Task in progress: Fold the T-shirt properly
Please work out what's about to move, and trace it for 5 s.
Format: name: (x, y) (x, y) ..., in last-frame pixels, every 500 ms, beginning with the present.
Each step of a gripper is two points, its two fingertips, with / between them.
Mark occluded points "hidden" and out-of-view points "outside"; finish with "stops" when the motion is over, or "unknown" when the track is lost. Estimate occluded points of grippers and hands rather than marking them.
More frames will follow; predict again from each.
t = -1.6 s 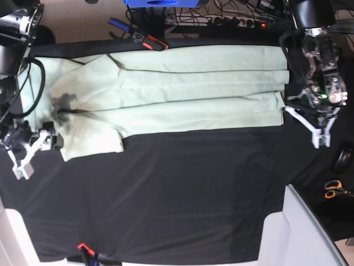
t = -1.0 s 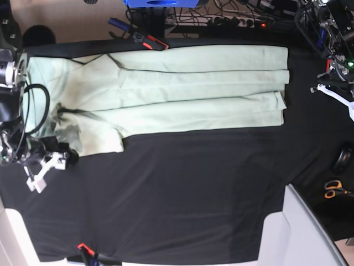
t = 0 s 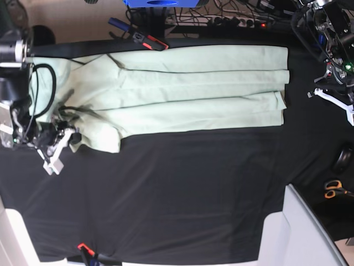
robot's left gripper: (340, 93)/(325, 98) (340, 93)/(325, 98) (338, 94)/(323, 100) (335, 92)/(320, 97) (334, 93)/(319, 98) (334, 93)/(319, 98) (334, 93)/(319, 98) (321, 92)/(306, 96) (326, 94)/(311, 97) stops
robot's right gripper: (80, 136)/(80, 136) (80, 126)/(80, 126) (89, 112)/(88, 113) (95, 89)/(95, 89) (91, 80)/(90, 81) (96, 73)/(86, 80) (89, 94)/(70, 105) (106, 88)/(100, 94) (116, 60)/(116, 60) (83, 74)/(83, 74) (71, 85)/(71, 85)

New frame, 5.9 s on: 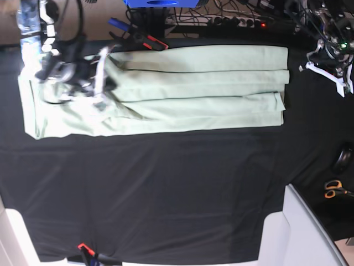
robot's left gripper: (326, 67)/(316, 70) (319, 94)/(312, 96) (273, 120)/(268, 122) (272, 107)/(266, 110) (275, 92)/(269, 94) (288, 93)/(283, 95) (271, 68)/(265, 69) (295, 62)/(289, 61) (282, 62)/(277, 58) (287, 57)/(282, 53) (286, 59)/(281, 54)
robot's right gripper: (116, 84)/(116, 84) (150, 90)/(150, 90) (131, 83)/(131, 83) (133, 79)/(133, 79) stops

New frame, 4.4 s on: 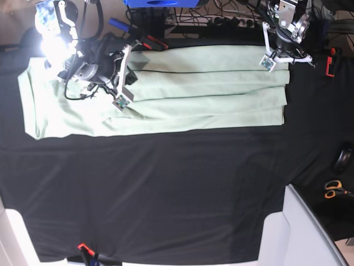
robot's left gripper: (287, 57)/(282, 53) (286, 63)/(280, 59) (299, 92)/(293, 89) (305, 115)/(287, 102) (290, 105)/(280, 97) (288, 106)/(275, 96) (282, 101)/(277, 97) (280, 100)/(278, 97) (281, 112)/(281, 111) (283, 98)/(282, 98) (278, 87)/(277, 87)

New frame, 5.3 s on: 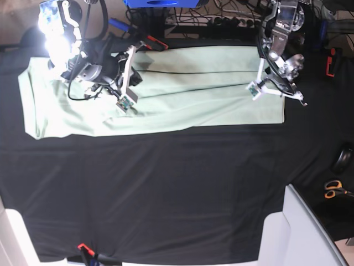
robot's left gripper: (285, 82)/(284, 81) (292, 88)/(287, 79) (289, 111)/(279, 97) (254, 106)/(254, 106) (269, 101)/(269, 101) (297, 86)/(297, 85) (316, 79)/(300, 76) (311, 76)/(292, 76) (304, 74)/(283, 77) (299, 78)/(278, 82) (288, 81)/(268, 85)
robot's right gripper: (139, 78)/(138, 78) (142, 81)/(141, 81) (140, 113)/(140, 113) (142, 120)/(142, 121) (147, 124)/(147, 124) (141, 106)/(141, 106) (138, 93)/(138, 93) (138, 87)/(138, 88) stops

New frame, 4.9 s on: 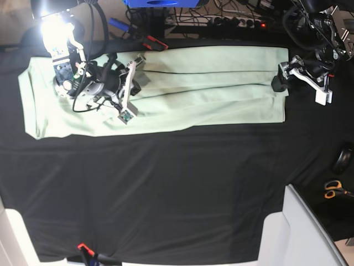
pale green T-shirt: (150, 91) (150, 91) (148, 92) (145, 93) (127, 94) (120, 94) (119, 94) (117, 94) (113, 94) stops
robot's left gripper: (291, 80)/(271, 83) (274, 87)/(254, 88) (262, 82)/(260, 82) (257, 90)/(255, 90) (212, 87)/(210, 85) (176, 96)/(174, 94) (173, 101)/(171, 99) (162, 99)/(161, 97) (138, 98)/(137, 96) (139, 101)/(133, 94) (126, 116)/(111, 97)
robot's right gripper: (137, 87)/(137, 87) (137, 87)/(137, 87) (137, 87)/(137, 87) (145, 95)/(145, 95) (119, 108)/(118, 109) (118, 108)/(117, 108) (118, 108)/(117, 108) (118, 108)/(118, 108) (118, 108)/(118, 108) (118, 108)/(118, 108) (115, 115)/(115, 115)

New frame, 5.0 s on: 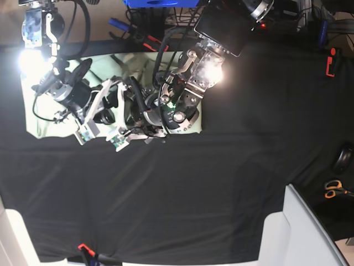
robot's left gripper: (126, 116)/(111, 97) (145, 140)/(128, 121) (257, 127)/(257, 127) (335, 82)/(335, 82) (337, 80)/(337, 80) (329, 81)/(328, 81) (329, 86)/(328, 86) (328, 86)/(328, 86) (324, 86)/(324, 86) stops
robot's right gripper: (115, 115)/(115, 116) (120, 112)/(119, 112) (135, 116)/(135, 116) (185, 98)/(185, 98) (155, 103)/(155, 103) (138, 119)/(138, 119) (155, 99)/(155, 99) (116, 91)/(115, 91) (89, 115)/(88, 115) (18, 101)/(4, 99) (31, 108)/(14, 97)

